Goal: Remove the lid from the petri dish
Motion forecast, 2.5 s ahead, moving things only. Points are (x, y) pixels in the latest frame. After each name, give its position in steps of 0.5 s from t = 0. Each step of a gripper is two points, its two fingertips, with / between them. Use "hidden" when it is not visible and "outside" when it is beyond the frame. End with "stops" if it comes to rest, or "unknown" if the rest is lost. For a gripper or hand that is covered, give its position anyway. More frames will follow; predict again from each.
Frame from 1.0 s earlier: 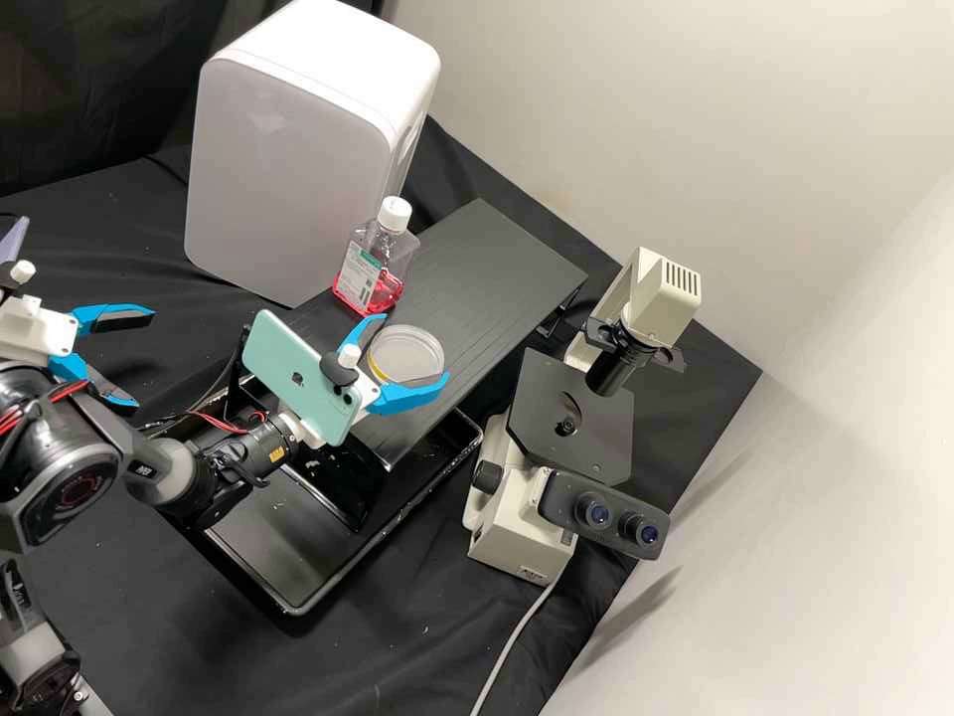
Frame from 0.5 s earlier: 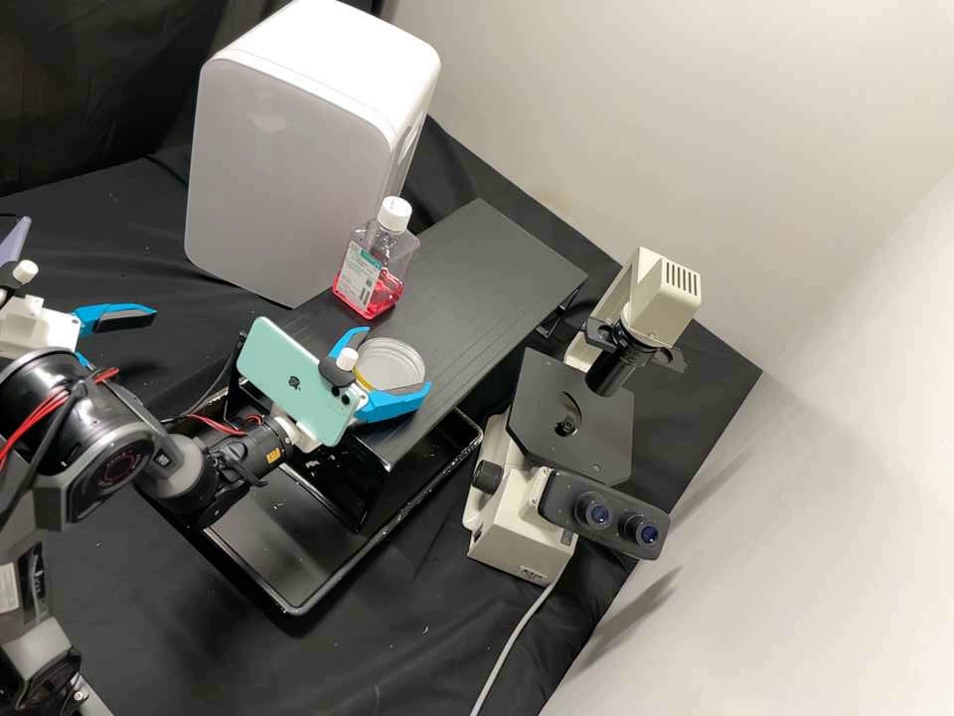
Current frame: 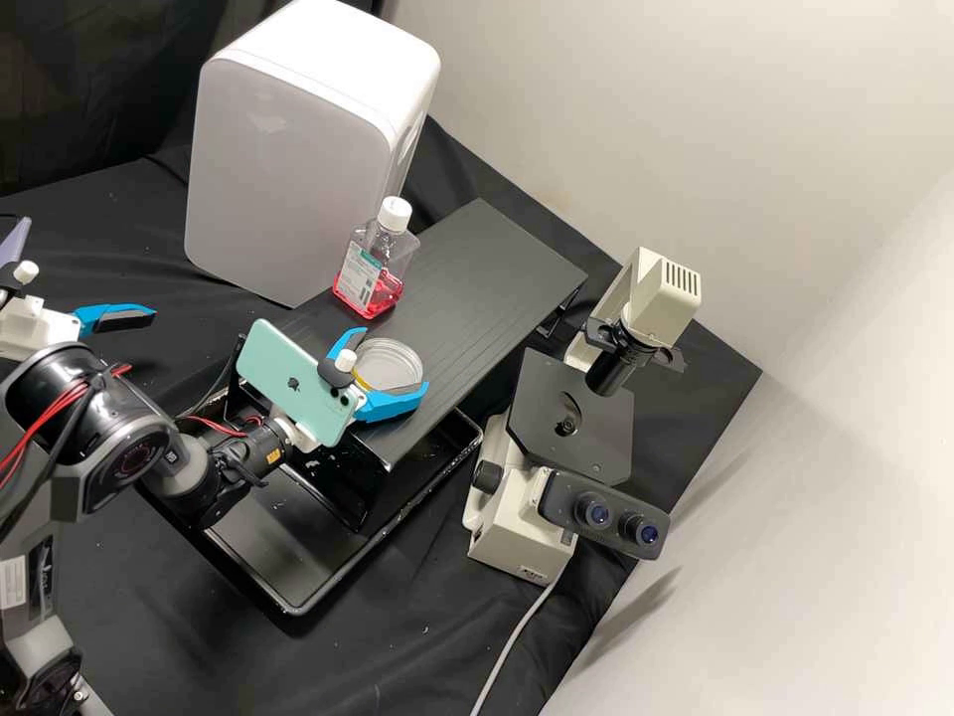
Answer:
robot's right gripper: (430, 402)/(347, 330) (435, 408)/(354, 332) (442, 401)/(361, 321) (435, 397)/(353, 319) (425, 389)/(366, 333) (425, 389)/(366, 333)

